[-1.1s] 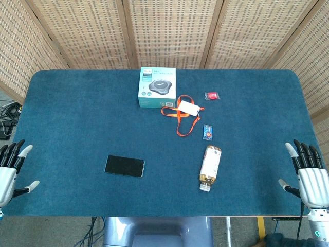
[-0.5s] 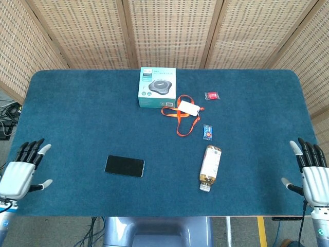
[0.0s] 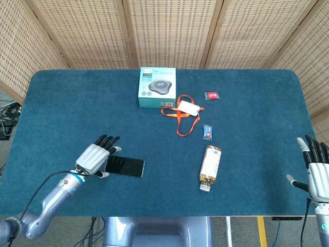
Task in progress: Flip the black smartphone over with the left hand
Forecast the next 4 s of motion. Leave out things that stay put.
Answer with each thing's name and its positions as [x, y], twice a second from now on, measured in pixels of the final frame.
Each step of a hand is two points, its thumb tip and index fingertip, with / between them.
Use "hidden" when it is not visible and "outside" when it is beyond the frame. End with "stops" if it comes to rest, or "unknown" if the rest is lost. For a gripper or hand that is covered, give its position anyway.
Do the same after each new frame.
black smartphone with teal back: [125, 166] [125, 166] [125, 166] [125, 166] [122, 165] [125, 164] [142, 157] [148, 155] [133, 156]
left robot hand: [108, 174]/[121, 149] [131, 175]/[143, 152] [135, 181]/[146, 158] [135, 180]/[144, 158] [130, 178]/[138, 157] [132, 175]/[140, 155] [148, 168]/[155, 146] [146, 164]/[148, 141] [123, 162]/[121, 132]

